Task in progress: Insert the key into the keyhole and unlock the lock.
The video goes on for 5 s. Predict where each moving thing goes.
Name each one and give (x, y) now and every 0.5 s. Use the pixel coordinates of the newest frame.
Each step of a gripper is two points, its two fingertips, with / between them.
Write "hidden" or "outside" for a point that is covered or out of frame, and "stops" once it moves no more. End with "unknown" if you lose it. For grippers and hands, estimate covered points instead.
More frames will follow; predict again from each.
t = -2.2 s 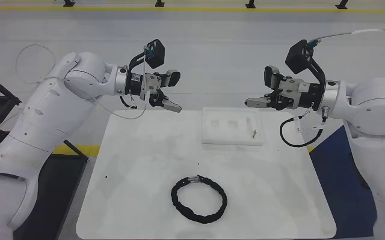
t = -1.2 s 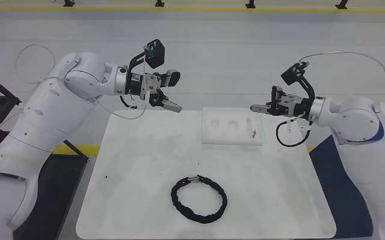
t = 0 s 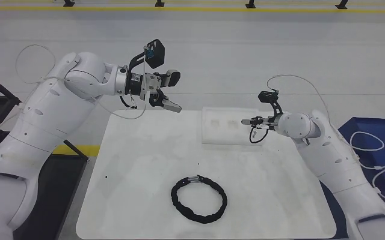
small silver key: (254, 134) (254, 134) (254, 134) (254, 134) (254, 134) (254, 134) (254, 134) (253, 129) (252, 125) (250, 124) (252, 127)
robot's right gripper: (241, 122)/(267, 123) (237, 130)/(264, 130) (236, 131)/(263, 130) (236, 133)/(262, 129) (237, 130)/(262, 128) (244, 131)/(257, 130) (248, 134)/(255, 133) (253, 134)/(253, 134) (251, 128)/(252, 128) (247, 122)/(247, 121) (248, 129)/(248, 128)

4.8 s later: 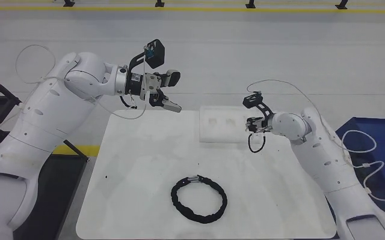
small silver key: (247, 127) (260, 127) (271, 117) stops
robot's left gripper: (180, 77)/(181, 112) (180, 77)/(181, 112) (180, 77)/(181, 112) (178, 84)/(181, 116) (184, 119)/(188, 150) (189, 142)/(187, 173) (190, 145)/(187, 176) (193, 152)/(190, 185) (193, 160)/(191, 194) (196, 164)/(194, 195) (196, 177)/(195, 177)
robot's right gripper: (246, 126)/(246, 126) (259, 125)/(259, 125) (272, 114)/(272, 114) stops

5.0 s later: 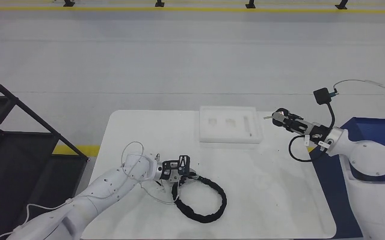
small silver key: (271, 117) (269, 122) (265, 135) (263, 145) (261, 148) (259, 150) (257, 151) (255, 152) (255, 153) (253, 154) (251, 153)
black sleeved chain lock: (199, 198) (202, 183) (209, 170) (217, 166) (223, 167) (229, 168) (235, 168) stops
robot's left gripper: (196, 177)/(195, 177) (204, 163)/(204, 164) (218, 150)/(218, 151) (229, 152)/(229, 153) (231, 153)/(231, 154) (242, 154)/(241, 155) (249, 153)/(248, 155) stops
robot's right gripper: (272, 114)/(272, 114) (272, 114)/(272, 114) (264, 134)/(265, 134) (265, 143)/(266, 142) (263, 143)/(263, 143) (260, 148)/(260, 147) (257, 150)/(257, 150) (257, 149)/(257, 149) (255, 150)/(256, 150) (254, 150)/(254, 150) (251, 149)/(252, 149)

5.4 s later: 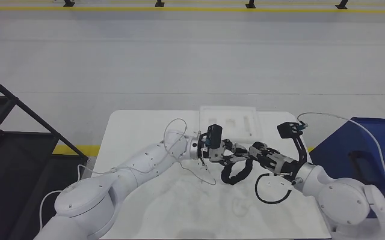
small silver key: (249, 152) (247, 151) (252, 153) (247, 148) (250, 149) (251, 152) (249, 154) (248, 156) (247, 158) (248, 160) (250, 161)
black sleeved chain lock: (237, 168) (235, 168) (232, 168) (229, 167) (229, 168) (230, 169) stops
robot's left gripper: (249, 154)/(249, 156) (248, 153)/(248, 154) (243, 154)/(243, 155) (237, 150)/(237, 151) (241, 151)/(241, 153) (246, 155)/(246, 156) (245, 154)/(245, 155) (239, 152)/(239, 153) (242, 159)/(242, 160) (242, 160)/(242, 162) (245, 161)/(245, 162)
robot's right gripper: (249, 148)/(249, 148) (246, 147)/(248, 147) (249, 136)/(261, 136) (246, 168)/(269, 143) (237, 180)/(259, 148) (231, 186)/(253, 153) (236, 178)/(259, 148) (241, 174)/(265, 144) (247, 185)/(260, 143) (245, 176)/(250, 152) (247, 167)/(250, 155)

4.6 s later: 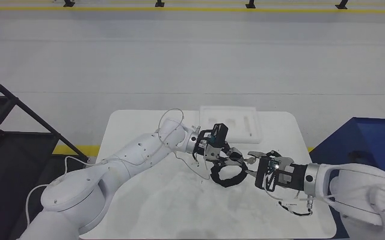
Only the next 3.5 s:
small silver key: (248, 160) (250, 161) (251, 157) (245, 159) (237, 169) (230, 179) (230, 185) (231, 191)
black sleeved chain lock: (229, 171) (230, 172) (227, 169) (230, 178) (228, 182) (225, 184) stops
robot's left gripper: (243, 161)/(243, 162) (246, 161)/(245, 162) (247, 158)/(247, 159) (243, 158)/(242, 159) (230, 172)/(230, 173) (228, 167)/(224, 186) (212, 121)/(208, 156) (201, 81)/(200, 119)
robot's right gripper: (246, 173)/(250, 153) (248, 162)/(249, 158) (250, 156)/(250, 155) (248, 158)/(252, 150) (246, 169)/(267, 134) (245, 160)/(264, 130) (240, 149)/(254, 119) (243, 127)/(252, 93)

